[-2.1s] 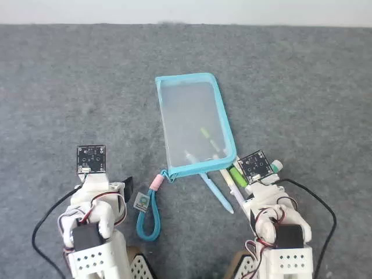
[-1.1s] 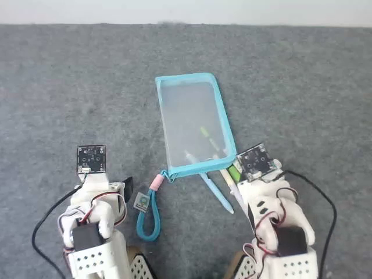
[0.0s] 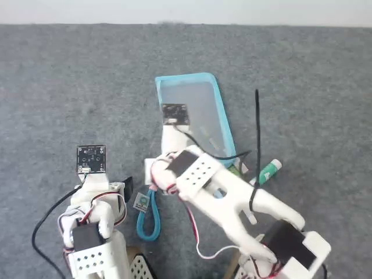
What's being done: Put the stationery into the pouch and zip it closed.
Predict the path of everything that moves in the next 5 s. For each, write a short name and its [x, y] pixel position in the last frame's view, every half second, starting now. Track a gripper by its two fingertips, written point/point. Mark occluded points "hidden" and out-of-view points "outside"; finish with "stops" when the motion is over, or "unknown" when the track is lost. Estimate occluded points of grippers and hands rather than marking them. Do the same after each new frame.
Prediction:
translucent blue-trimmed zipper pouch: [195, 124] [195, 124] [194, 124] [195, 121] [205, 109] [203, 115] [205, 116] [199, 114] [197, 113] [202, 106] [200, 108]
left gripper: [96, 177]/[131, 177] [95, 178]/[130, 177] [90, 178]/[124, 177] [87, 178]/[121, 177] [87, 178]/[121, 177] [87, 178]/[121, 177] [87, 178]/[121, 177] [88, 155]/[121, 153] [104, 138]/[143, 145] [128, 140]/[168, 154] [135, 140]/[174, 155]
right gripper: [178, 164]/[156, 167] [173, 169]/[151, 173] [166, 175]/[148, 181] [166, 175]/[159, 179] [189, 159]/[183, 163] [203, 158]/[197, 162] [208, 160]/[202, 165] [194, 153]/[188, 157] [188, 146]/[182, 151] [195, 139]/[189, 143] [191, 140]/[186, 145]

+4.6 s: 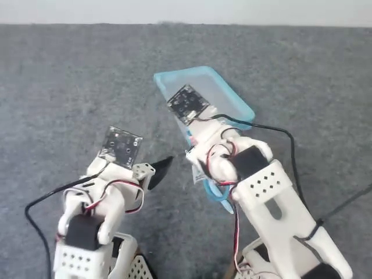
translucent blue-trimmed zipper pouch: [203, 105] [199, 109] [196, 113] [195, 114] [194, 118] [195, 117] [200, 122] [206, 127] [213, 129] [219, 131] [213, 127]
left gripper: [133, 141]/[173, 156] [135, 140]/[174, 155] [137, 139]/[175, 153] [136, 138]/[175, 153] [130, 135]/[174, 153] [124, 133]/[168, 147] [124, 130]/[165, 142] [125, 128]/[165, 139] [132, 131]/[173, 145] [139, 134]/[181, 151] [135, 130]/[155, 136]
right gripper: [197, 137]/[191, 142] [190, 141]/[184, 146] [182, 145]/[177, 150] [181, 146]/[176, 151] [181, 148]/[176, 153] [186, 152]/[181, 158] [196, 159]/[191, 164] [203, 165]/[198, 171] [199, 171]/[193, 180] [195, 176]/[188, 189] [188, 178]/[181, 193]

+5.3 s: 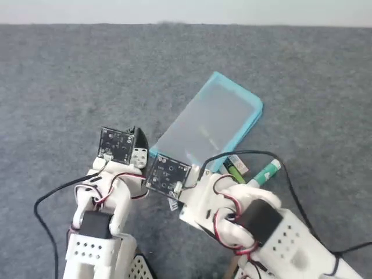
translucent blue-trimmed zipper pouch: [209, 125] [208, 127] [208, 127] [208, 124] [211, 122] [222, 123] [222, 126] [219, 129] [218, 132] [219, 134] [216, 132]
left gripper: [133, 128]/[139, 128] [71, 127]/[77, 128] [31, 133]/[39, 135] [23, 134]/[32, 136] [33, 129]/[45, 131] [92, 126]/[121, 133] [129, 132]/[163, 148] [147, 135]/[181, 157] [150, 130]/[183, 152] [156, 134]/[182, 154] [157, 140]/[169, 150]
right gripper: [184, 178]/[176, 195] [174, 173]/[161, 190] [168, 171]/[153, 186] [165, 173]/[157, 180] [180, 165]/[174, 170] [211, 151]/[205, 156] [209, 156]/[204, 161] [203, 164]/[197, 169] [202, 169]/[197, 175] [203, 173]/[198, 178] [202, 176]/[194, 188]

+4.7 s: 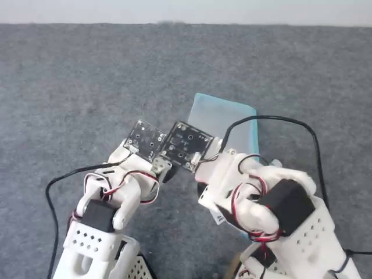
translucent blue-trimmed zipper pouch: [220, 135] [213, 130] [203, 127] [203, 127] [203, 127] [203, 126] [204, 123] [211, 123] [224, 127] [224, 130] [225, 131]
left gripper: [159, 138]/[181, 156] [156, 142]/[162, 146] [126, 125]/[131, 126] [44, 121]/[52, 122] outside outside outside outside [77, 109]/[109, 119] [135, 129]/[167, 146] [154, 132]/[187, 149]
right gripper: [203, 173]/[198, 178] [202, 178]/[191, 195] [203, 169]/[189, 187] [177, 168]/[161, 184] [165, 170]/[153, 181] [163, 169]/[155, 176] [163, 165]/[156, 171] [178, 161]/[172, 166] [202, 156]/[196, 161] [207, 159]/[202, 164] [204, 166]/[199, 172]

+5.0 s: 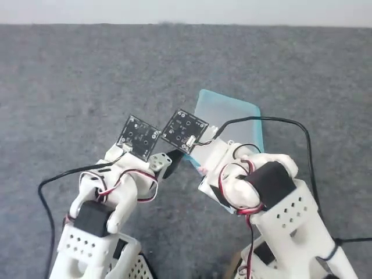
translucent blue-trimmed zipper pouch: [225, 131] [227, 133] [222, 132] [223, 132] [238, 148] [215, 139] [174, 122] [160, 119] [145, 118] [139, 117] [138, 117]
left gripper: [154, 132]/[187, 149] [161, 131]/[192, 152] [172, 145]/[196, 164] [156, 133]/[185, 147] [160, 137]/[176, 147] [154, 138]/[159, 141] [130, 133]/[135, 135] [118, 133]/[123, 134] [101, 132]/[107, 134] [96, 131]/[102, 134] [96, 131]/[102, 134]
right gripper: [204, 166]/[199, 171] [205, 166]/[200, 172] [204, 152]/[198, 157] [207, 155]/[201, 160] [199, 168]/[193, 173] [200, 168]/[195, 173] [214, 158]/[208, 164] [224, 152]/[213, 165] [240, 155]/[223, 168] [252, 160]/[233, 167] [262, 164]/[242, 165]

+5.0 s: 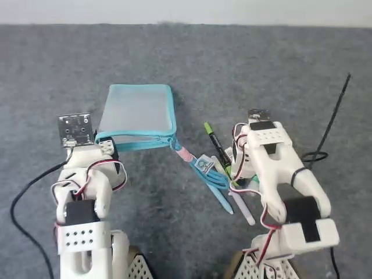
translucent blue-trimmed zipper pouch: [138, 117] [138, 117] [138, 117] [145, 115] [162, 114] [168, 115] [173, 116] [177, 118] [178, 118] [179, 118] [169, 121]
green and white glue stick: [263, 176] [274, 161] [274, 159] [274, 153] [264, 137] [214, 157] [183, 154] [173, 141] [173, 132] [172, 123] [163, 120]
left gripper: [96, 131]/[102, 134] [96, 131]/[102, 134] [96, 131]/[102, 134] [105, 131]/[110, 132] [126, 130]/[131, 133] [131, 131]/[137, 134] [137, 133]/[143, 135] [143, 135]/[149, 138] [143, 136]/[149, 139] [143, 138]/[148, 141] [126, 137]/[132, 139]
right gripper: [263, 164]/[242, 165] [282, 159]/[267, 158] [280, 155]/[269, 155] [279, 153]/[268, 153] [270, 138]/[260, 141] [220, 156]/[212, 162] [189, 152]/[182, 159] [182, 140]/[173, 147] [186, 133]/[176, 142] [191, 125]/[179, 136] [225, 142]/[209, 150]

